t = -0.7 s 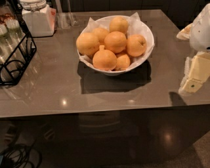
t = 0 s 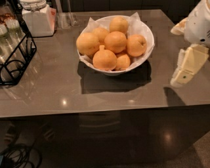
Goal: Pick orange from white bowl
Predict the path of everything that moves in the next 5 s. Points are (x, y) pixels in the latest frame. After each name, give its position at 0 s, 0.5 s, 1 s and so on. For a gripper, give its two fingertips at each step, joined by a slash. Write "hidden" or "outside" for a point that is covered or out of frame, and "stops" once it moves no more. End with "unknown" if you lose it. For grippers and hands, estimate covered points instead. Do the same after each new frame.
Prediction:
cream two-finger gripper: (175, 84)/(172, 31) (165, 73)/(164, 26) (154, 61)/(156, 20) (143, 53)/(148, 18) (133, 53)/(140, 20) (132, 50)/(136, 27) (130, 50)/(134, 30) (128, 52)/(132, 32) (129, 54)/(133, 35) (130, 57)/(134, 38) (130, 55)/(133, 40)

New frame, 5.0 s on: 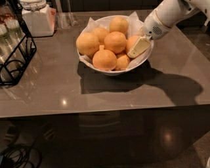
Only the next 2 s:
round orange: (136, 46) (136, 47) (139, 41) (145, 35) (153, 32)
cream two-finger gripper: (130, 55)/(133, 40) (131, 56)/(133, 41) (134, 51)/(136, 34) (139, 45)/(142, 27) (147, 43)/(150, 23)

